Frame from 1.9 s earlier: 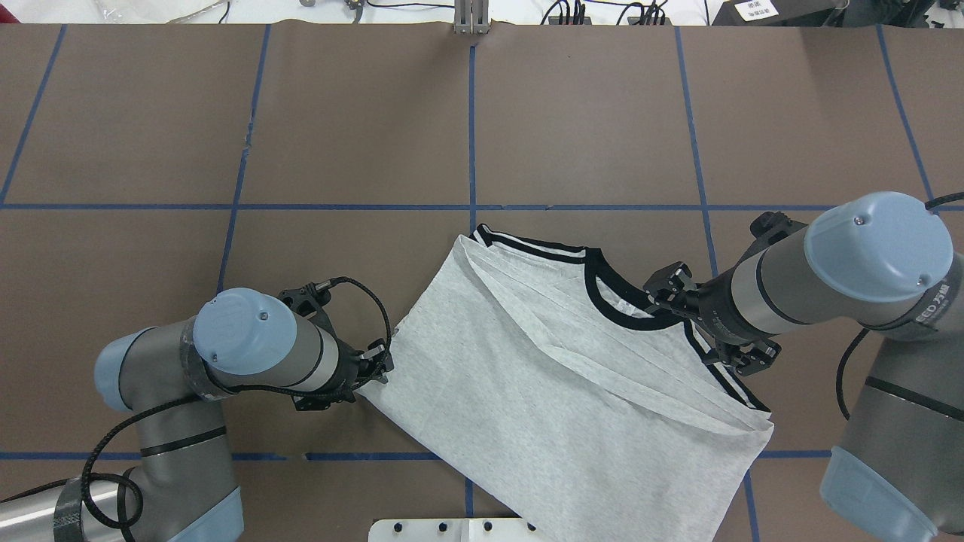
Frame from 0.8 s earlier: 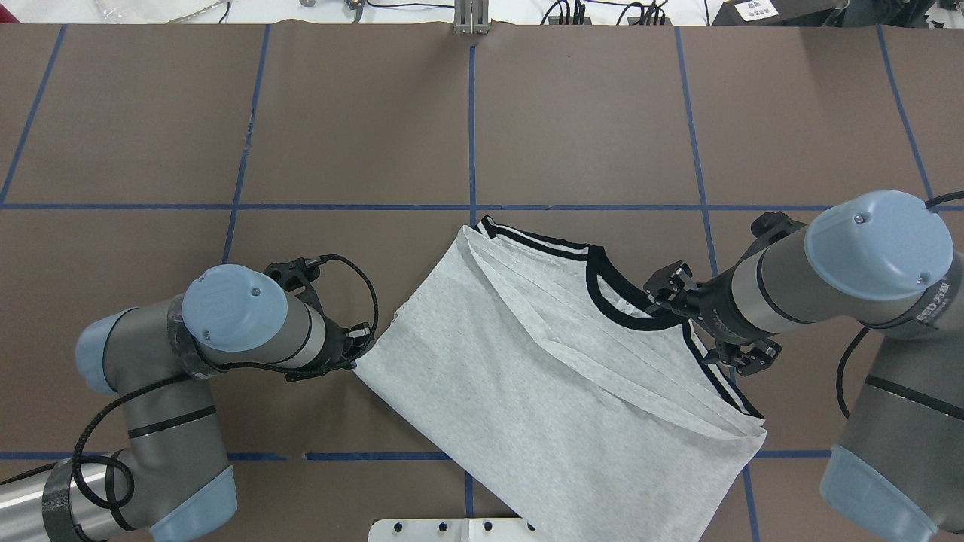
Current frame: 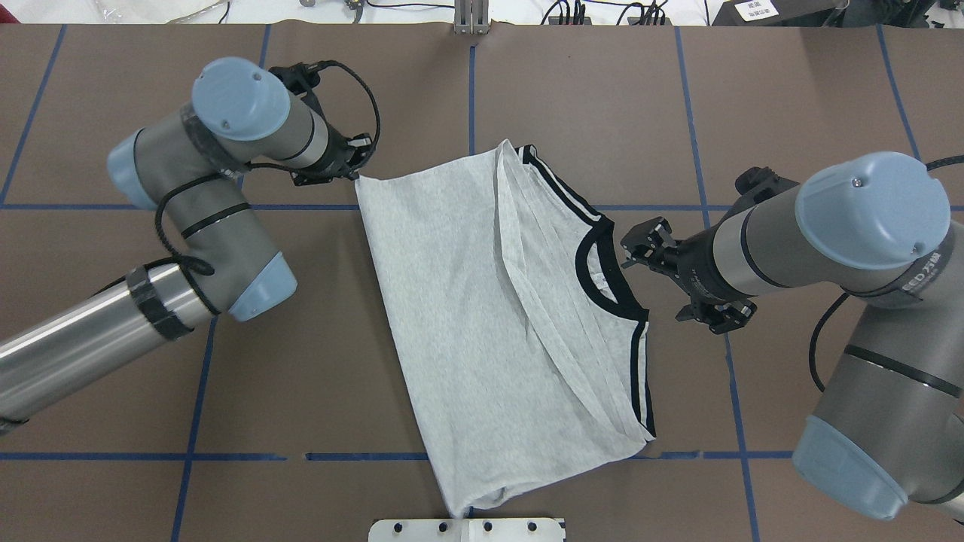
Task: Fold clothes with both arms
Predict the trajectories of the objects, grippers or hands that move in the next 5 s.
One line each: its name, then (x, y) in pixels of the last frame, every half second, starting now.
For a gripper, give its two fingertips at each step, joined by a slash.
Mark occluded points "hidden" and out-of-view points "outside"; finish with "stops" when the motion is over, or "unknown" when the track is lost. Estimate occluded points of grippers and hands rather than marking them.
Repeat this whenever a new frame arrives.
grey T-shirt with black trim: (503, 318) (489, 283) (485, 277) (485, 277) (485, 277) (485, 277) (485, 277) (485, 277) (486, 277) (492, 283) (499, 291)
robot's left gripper: (355, 176)/(355, 176) (395, 111)/(395, 111) (400, 104)/(420, 94) (364, 135)/(388, 123) (334, 152)/(357, 140) (308, 170)/(331, 158) (302, 177)/(324, 165) stops
robot's right gripper: (629, 266)/(680, 314) (622, 235)/(670, 282) (596, 235)/(644, 279) (548, 270)/(607, 292) (535, 332)/(595, 323) (527, 386)/(556, 375) (526, 396)/(550, 385) (536, 395)/(541, 392) (558, 385)/(558, 385) (593, 418)/(593, 418) (585, 417)/(611, 408)

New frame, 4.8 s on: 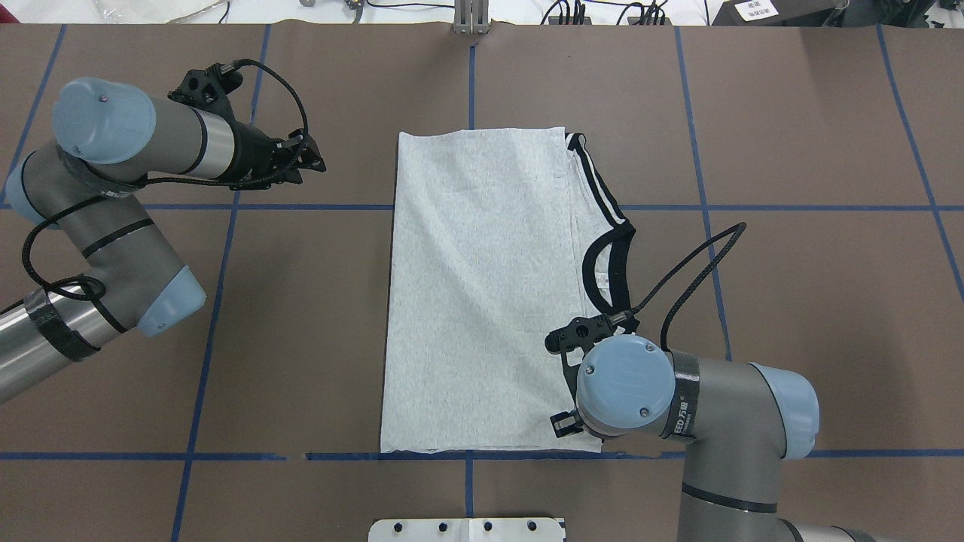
robot's left gripper: (302, 177)/(324, 166) (301, 178)/(322, 167) (301, 178)/(323, 167) (304, 177)/(326, 166) (307, 175)/(329, 164) (307, 174)/(329, 163) (305, 175)/(327, 164) (304, 176)/(326, 165) (303, 175)/(325, 164) (301, 184)/(322, 172) (321, 300)/(343, 282)
robot's right gripper: (592, 420)/(602, 416) (565, 410)/(621, 402) (548, 385)/(602, 419) (558, 401)/(601, 445) (566, 414)/(607, 458) (564, 424)/(600, 462) (566, 422)/(599, 457) (571, 428)/(591, 449) (570, 433)/(573, 436) stops

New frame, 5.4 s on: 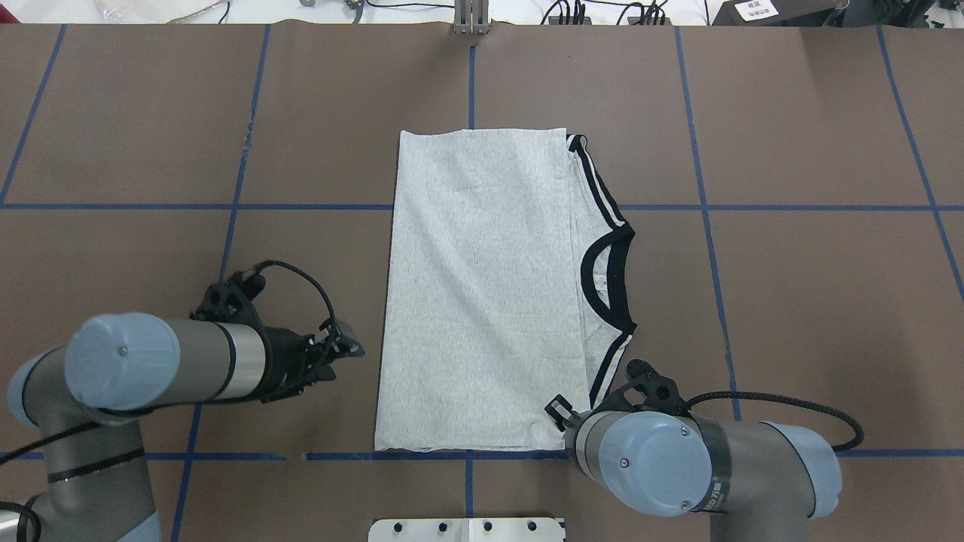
grey T-shirt with black trim: (497, 291) (497, 291) (497, 291) (497, 291) (497, 291) (499, 291) (501, 317) (502, 296) (502, 272) (501, 256) (500, 244)
robot's left gripper: (341, 392)/(369, 370) (358, 450)/(387, 428) (366, 454)/(394, 433) (369, 453)/(395, 434) (385, 443)/(386, 442) (391, 439)/(391, 439) (389, 461)/(389, 461) (391, 432)/(391, 432) (383, 275)/(383, 274) (380, 198)/(380, 198) (383, 159)/(384, 159)
robot's right gripper: (571, 434)/(574, 437) (571, 434)/(574, 437) (572, 433)/(575, 436) (572, 433)/(575, 436) (572, 433)/(575, 436) (572, 433)/(574, 436) (585, 445)/(588, 448) (593, 405)/(596, 409) (588, 275)/(591, 279) (574, 213)/(576, 216) (567, 179)/(573, 186)

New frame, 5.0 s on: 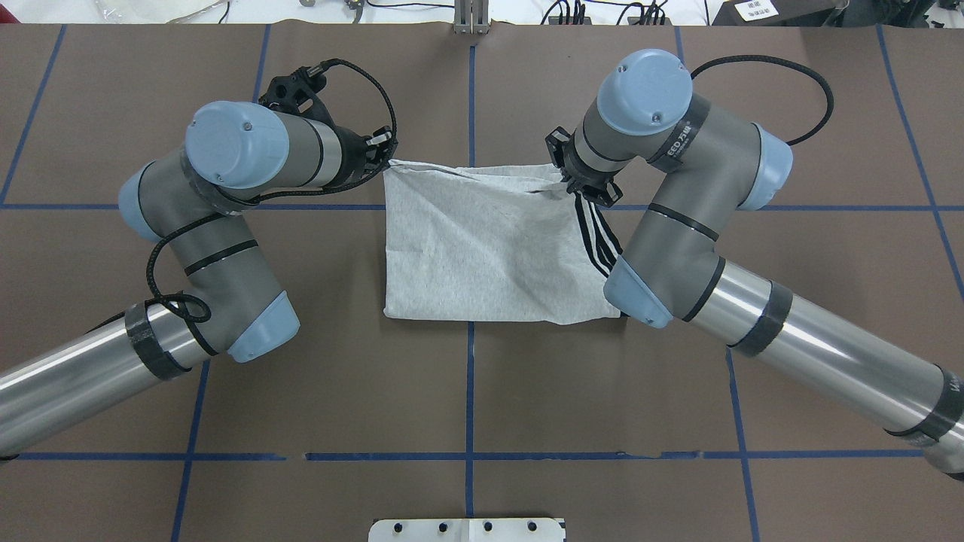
robot's left gripper: (384, 160)/(384, 160) (345, 123)/(363, 114) (294, 90)/(314, 85) (111, 48)/(135, 51) outside outside outside outside outside outside outside
robot's right gripper: (567, 180)/(573, 186) (589, 101)/(626, 122) (677, 69)/(729, 84) (820, 64)/(876, 67) outside outside outside outside outside outside outside

